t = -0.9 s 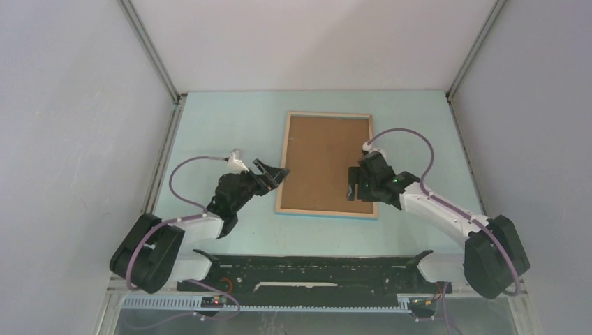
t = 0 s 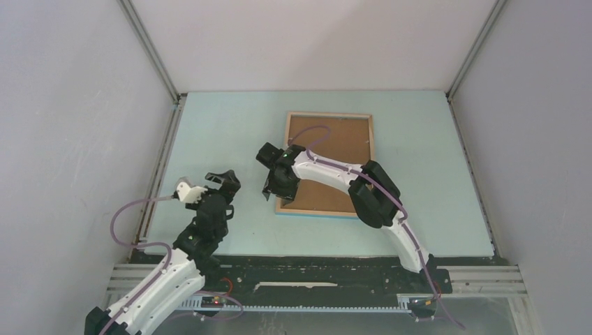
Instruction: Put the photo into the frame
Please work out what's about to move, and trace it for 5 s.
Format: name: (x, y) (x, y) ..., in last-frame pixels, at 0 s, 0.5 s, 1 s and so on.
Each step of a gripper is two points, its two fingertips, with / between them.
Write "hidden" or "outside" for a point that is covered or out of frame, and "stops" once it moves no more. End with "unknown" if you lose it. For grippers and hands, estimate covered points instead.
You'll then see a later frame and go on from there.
blue wooden picture frame with balloon photo: (328, 164) (328, 164) (334, 162) (344, 159) (343, 161) (340, 162) (336, 164) (333, 166) (320, 170) (308, 174) (302, 174)
robot's left gripper: (216, 189)/(230, 171) (214, 189)/(227, 171) (219, 188)/(232, 171) (264, 173)/(278, 163) (294, 172)/(303, 162) (294, 175)/(304, 166) (297, 175)/(299, 173) (296, 176)/(298, 174) (284, 176)/(286, 173) (270, 179)/(271, 176) (264, 177)/(265, 174)
robot's right gripper: (270, 199)/(284, 203) (278, 198)/(282, 199) (294, 200)/(294, 200) (306, 198)/(306, 198) (305, 200)/(305, 200) (301, 204)/(301, 204) (300, 207)/(300, 207) (301, 209)/(322, 200) (307, 236)/(319, 211) (305, 231)/(315, 209) (301, 225)/(311, 206)

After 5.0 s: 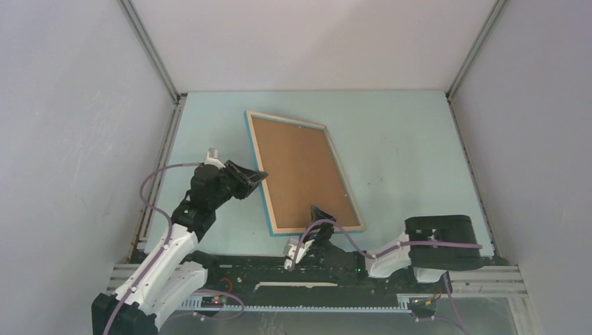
blue wooden picture frame with balloon photo: (302, 174) (300, 174) (303, 166) (307, 153) (308, 150) (319, 152) (293, 172) (274, 182) (259, 188) (250, 193) (250, 193)
robot's left gripper: (264, 176)/(265, 173) (263, 175)/(264, 172) (256, 171)/(264, 159) (227, 153)/(239, 147) (218, 155)/(232, 148) (223, 157)/(237, 149) (225, 158)/(239, 150) (227, 159)/(242, 151) (227, 161)/(242, 153) (226, 162)/(241, 154) (216, 162)/(233, 154)
robot's right gripper: (301, 224)/(311, 206) (297, 215)/(300, 211) (300, 211)/(303, 206) (325, 176)/(330, 173) (332, 178)/(335, 177) (349, 171)/(351, 172) (336, 179)/(337, 181) (297, 185)/(298, 188) (293, 184)/(298, 189) (308, 182)/(326, 187) (343, 175)/(368, 174)

